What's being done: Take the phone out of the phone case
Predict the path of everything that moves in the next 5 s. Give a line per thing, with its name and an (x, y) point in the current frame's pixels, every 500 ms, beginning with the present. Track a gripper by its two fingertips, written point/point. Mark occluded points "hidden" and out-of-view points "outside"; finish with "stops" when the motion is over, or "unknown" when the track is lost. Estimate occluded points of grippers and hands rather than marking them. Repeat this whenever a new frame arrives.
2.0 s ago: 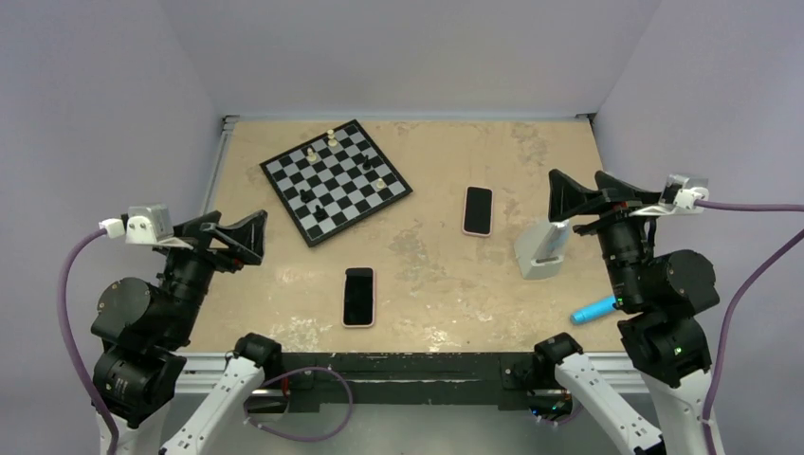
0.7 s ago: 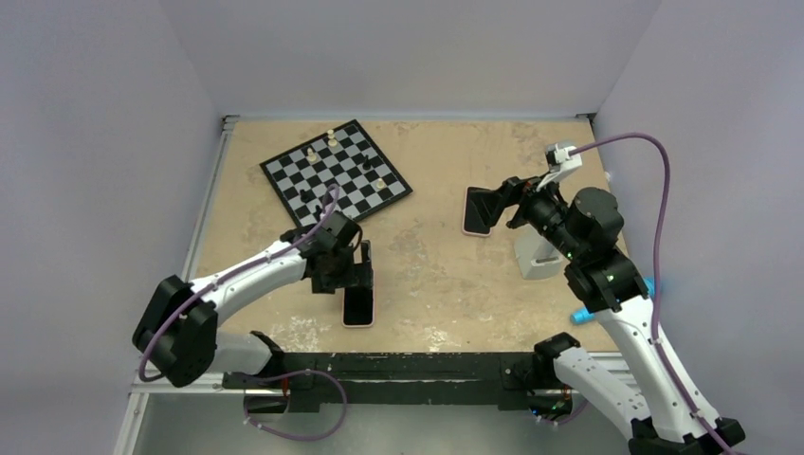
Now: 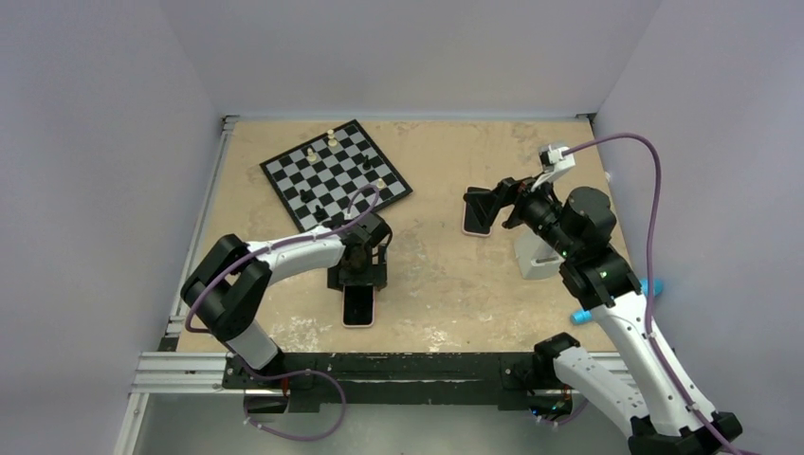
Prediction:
black smartphone: (359, 297) (359, 297) (356, 298) (357, 275) (359, 274) (360, 275) (377, 267) (391, 275) (387, 293) (379, 297) (370, 271)
pink phone case: (359, 297) (359, 297) (356, 298) (357, 275) (359, 274) (360, 275) (377, 267) (391, 275) (387, 293) (379, 297) (370, 271)
robot's left gripper: (343, 288)/(378, 287) (345, 289)/(375, 287) (341, 288)/(369, 281) (342, 274)/(360, 254) (345, 279)/(353, 252) (347, 283)/(349, 254) (340, 284)/(348, 251) (331, 256)/(361, 251) (370, 267)/(388, 281) (378, 296)/(380, 300) (362, 272)/(364, 273)
robot's right gripper: (466, 193)/(498, 183) (464, 197)/(496, 188) (432, 235)/(460, 228) (381, 284)/(402, 268) (360, 288)/(375, 275) (360, 282)/(366, 278) (367, 279)/(369, 278) (405, 269)/(407, 268) (400, 299)/(400, 298) (392, 297)/(392, 295) (383, 280)/(386, 262)

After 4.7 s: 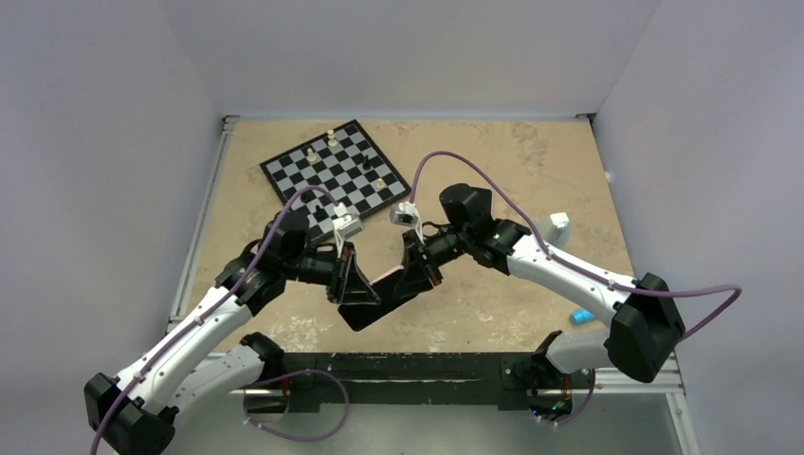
black smartphone: (378, 298) (366, 257) (361, 236) (363, 238) (368, 248) (363, 241) (363, 235) (362, 229) (352, 221) (340, 209) (340, 208)
pink phone case: (378, 298) (366, 257) (361, 236) (363, 238) (368, 248) (363, 241) (363, 235) (362, 229) (352, 221) (340, 209) (340, 208)
robot's left gripper: (379, 296)/(380, 298) (356, 250)/(358, 250) (363, 231)/(364, 230) (352, 235)/(360, 229) (373, 228)/(379, 229) (365, 219)/(367, 219) (367, 210)/(368, 209) (371, 210)/(371, 209) (364, 199)/(363, 199) (354, 184)/(353, 183) (343, 181)/(343, 181)
robot's right gripper: (392, 296)/(391, 293) (377, 280)/(380, 268) (361, 270)/(361, 269) (362, 276)/(362, 275) (371, 286)/(371, 285) (371, 277)/(371, 270) (384, 269)/(383, 264) (386, 273)/(384, 269) (373, 264)/(370, 259) (354, 251)/(352, 248) (363, 251)/(367, 237)

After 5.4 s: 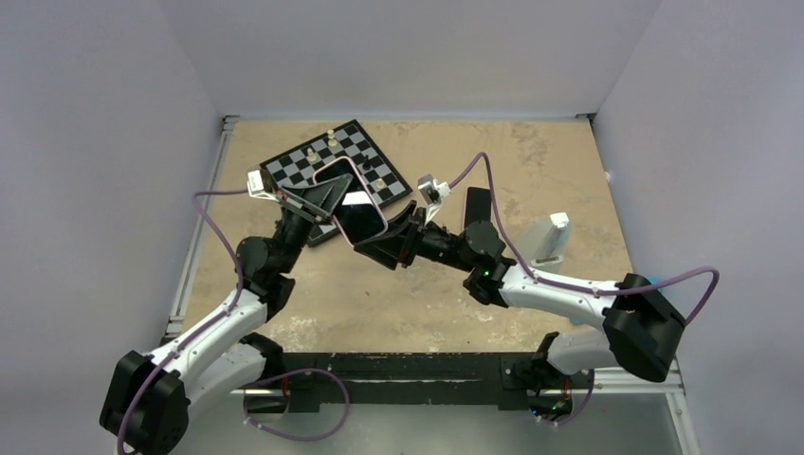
black smartphone: (350, 201) (346, 197) (335, 203) (337, 206) (348, 202) (350, 199) (346, 227) (354, 227) stops
pink phone case: (350, 201) (346, 197) (335, 203) (337, 206) (348, 202) (350, 199) (346, 227) (354, 227) stops
robot's left gripper: (351, 175)/(350, 174) (344, 170)/(343, 169) (337, 181)/(335, 179) (333, 184)/(332, 182) (350, 180)/(349, 178) (353, 175)/(352, 174) (351, 201)/(352, 201) (359, 201)/(360, 201) (357, 201)/(358, 200) (359, 200)/(360, 200) (364, 204)/(364, 204)
robot's right gripper: (355, 244)/(358, 235) (350, 240)/(351, 236) (343, 242)/(343, 241) (342, 245)/(342, 244) (358, 241)/(358, 241) (361, 239)/(361, 239) (396, 262)/(400, 254) (391, 260)/(392, 255) (387, 264)/(388, 259) (378, 260)/(379, 256) (368, 252)/(368, 252)

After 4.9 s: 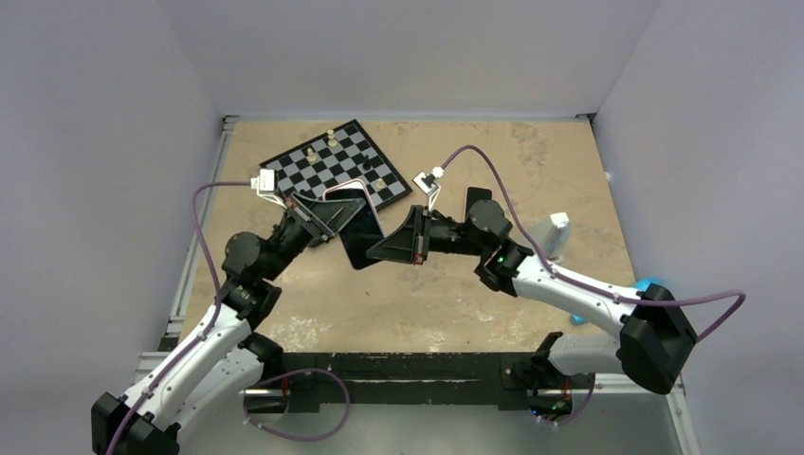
black smartphone: (356, 225) (365, 229) (364, 232) (366, 222) (366, 223) (385, 227) (435, 153) (427, 147) (418, 145) stops
pink phone case: (356, 225) (365, 229) (364, 232) (366, 222) (360, 219) (346, 223) (379, 263) (380, 270) (380, 277) stops
robot's left gripper: (364, 202)/(365, 201) (373, 249)/(373, 258) (372, 264)/(372, 282) (371, 256)/(373, 264) (367, 248)/(368, 249) (347, 246)/(350, 245) (371, 285)/(373, 284) (372, 295)/(375, 293) (361, 298)/(373, 294) (348, 288)/(366, 285) (342, 278)/(365, 276)
robot's right gripper: (368, 251)/(368, 251) (379, 258)/(379, 257) (381, 261)/(381, 261) (380, 254)/(379, 254) (375, 250)/(375, 250) (391, 263)/(391, 263) (437, 177)/(437, 177) (424, 150)/(425, 150) (415, 158)/(417, 159) (417, 153)/(433, 159) (449, 159)/(478, 162)

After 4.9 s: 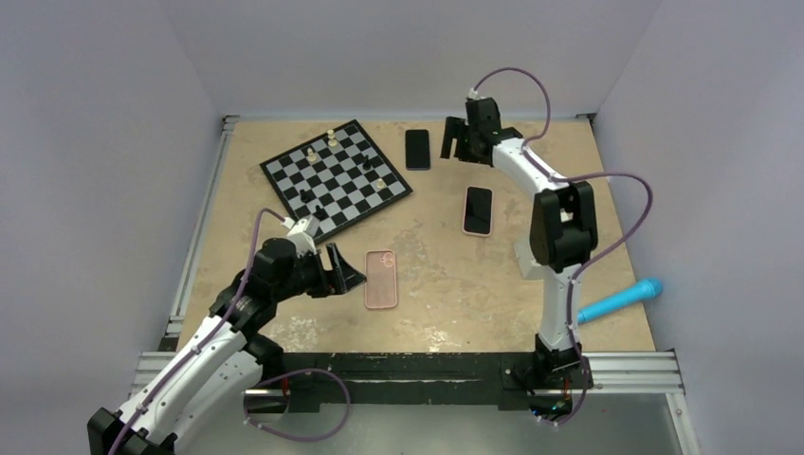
smartphone with pink rim: (477, 211) (477, 211) (477, 211) (473, 212) (452, 224) (409, 228) (386, 244) (377, 255) (367, 251) (350, 242) (327, 230)
robot's left gripper: (341, 279)/(364, 277) (345, 275)/(368, 272) (346, 276)/(368, 274) (347, 276)/(369, 274) (343, 266)/(366, 261) (331, 255)/(356, 241) (350, 239)/(371, 229) (360, 240)/(377, 237) (371, 249)/(374, 249) (317, 229)/(320, 228) (311, 224)/(313, 223)
robot's right gripper: (444, 156)/(472, 159) (461, 202)/(493, 203) (461, 210)/(492, 212) (462, 208)/(485, 210) (445, 223)/(468, 218) (402, 233)/(420, 215) (381, 259)/(395, 234) (375, 269)/(386, 242) (372, 272)/(383, 244) (363, 252)/(382, 228) (352, 243)/(364, 241)

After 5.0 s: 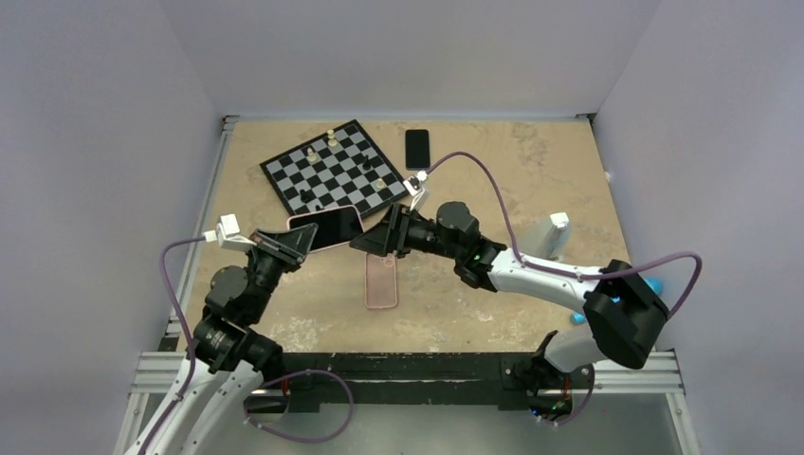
smartphone with pink rim: (325, 229) (339, 224) (358, 224) (382, 241) (380, 269) (372, 277) (362, 273) (360, 262) (360, 249) (359, 243) (357, 240)
robot's left gripper: (312, 224)/(313, 223) (325, 224)/(325, 223) (318, 253)/(330, 240) (345, 238)/(368, 244) (371, 250)/(384, 263) (380, 267)/(383, 272) (373, 270)/(374, 272) (365, 235)/(367, 237) (361, 232)/(364, 234) (363, 237)/(365, 238) (355, 230)/(357, 231)
robot's right gripper: (351, 242)/(362, 242) (349, 235)/(350, 236) (374, 224)/(375, 223) (400, 247)/(401, 245) (393, 275)/(393, 273) (384, 275)/(384, 274) (379, 281)/(375, 269) (364, 285)/(361, 274) (359, 276)/(358, 275) (362, 282)/(359, 276) (372, 279)/(370, 269)

